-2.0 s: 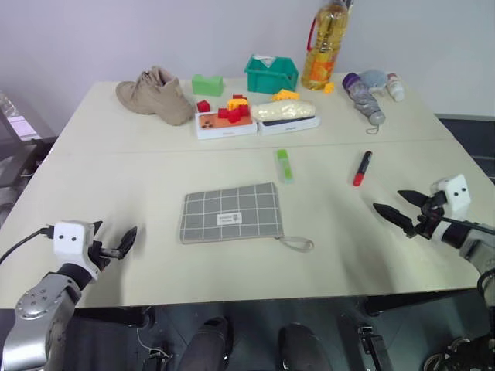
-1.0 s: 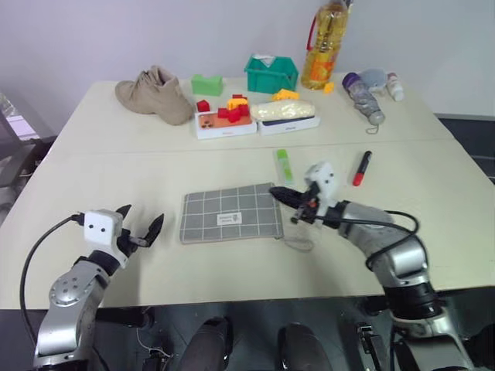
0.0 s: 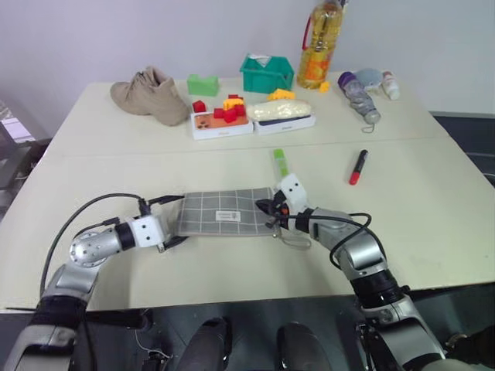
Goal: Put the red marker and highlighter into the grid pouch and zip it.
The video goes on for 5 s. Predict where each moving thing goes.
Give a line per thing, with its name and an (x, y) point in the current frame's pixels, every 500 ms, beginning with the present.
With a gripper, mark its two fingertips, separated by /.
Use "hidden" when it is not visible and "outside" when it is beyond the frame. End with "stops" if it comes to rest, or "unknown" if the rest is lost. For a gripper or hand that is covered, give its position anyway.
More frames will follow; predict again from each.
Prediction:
gray grid pouch: (227, 213) (227, 211) (225, 181) (223, 174) (222, 179) (220, 185) (220, 188) (242, 186) (258, 184) (263, 184) (254, 168)
left gripper: (185, 196)/(189, 236) (204, 209)/(201, 223) (199, 192)/(200, 198) (201, 185)/(204, 190) (207, 183)/(210, 186) (214, 182)/(217, 183) (217, 191)/(220, 192) (225, 201)/(230, 205) (234, 197)/(238, 200) (235, 197)/(240, 200) (227, 186)/(231, 189)
right gripper: (254, 202)/(258, 201) (256, 204)/(260, 202) (273, 181)/(290, 165) (266, 181)/(284, 165) (250, 190)/(261, 180) (234, 198)/(238, 195) (233, 194)/(237, 191) (247, 187)/(251, 185) (237, 199)/(241, 196) (231, 209)/(235, 206) (227, 220)/(234, 193)

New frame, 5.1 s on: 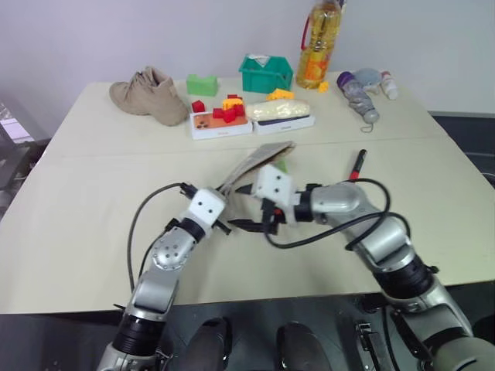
gray grid pouch: (252, 165) (207, 158) (209, 160) (219, 163) (229, 166) (241, 186) (243, 187) (240, 178) (238, 176) (238, 175) (245, 180)
green highlighter: (279, 165) (279, 165) (275, 163) (271, 156) (268, 170) (267, 194) hidden hidden hidden hidden hidden
red and black marker: (357, 166) (357, 166) (357, 166) (357, 166) (357, 166) (357, 166) (358, 167) (360, 167) (337, 168) (297, 176) (283, 186)
left gripper: (225, 183)/(230, 186) (183, 176)/(189, 178) (186, 178)/(192, 180) (196, 179)/(201, 182) (204, 183)/(209, 187) (221, 198)/(221, 204) (224, 199)/(224, 205) (219, 190)/(221, 195) (217, 188)/(220, 194) (217, 188)/(219, 193) (225, 192)/(226, 198)
right gripper: (227, 222)/(234, 191) (267, 177)/(277, 168) (275, 173)/(282, 169) (276, 171)/(285, 162) (274, 184)/(283, 174) (273, 204)/(278, 194) (297, 192)/(311, 179) (336, 172)/(354, 162) (335, 176)/(342, 172) (304, 184)/(308, 176) (284, 191)/(287, 184)

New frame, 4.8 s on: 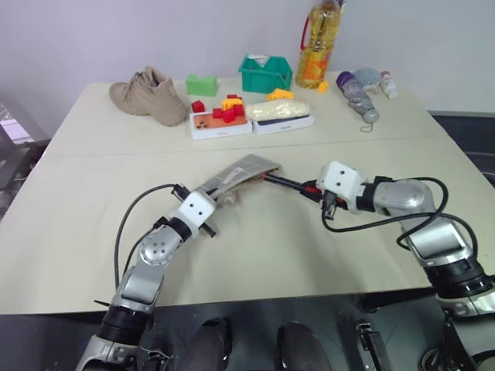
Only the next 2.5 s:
gray grid pouch: (240, 175) (253, 188) (258, 180) (270, 173) (272, 164) (274, 158)
red and black marker: (292, 184) (270, 190) (265, 185) (278, 169) hidden hidden
left gripper: (217, 188)/(220, 193) (236, 198)/(237, 205) (240, 196)/(241, 203) (250, 180)/(250, 185) (251, 177)/(252, 182) (251, 175)/(252, 179)
right gripper: (299, 192)/(302, 183) (261, 191)/(263, 186) (270, 196)/(275, 160) (261, 203)/(274, 176) (260, 187)/(267, 175) (264, 176)/(268, 173)

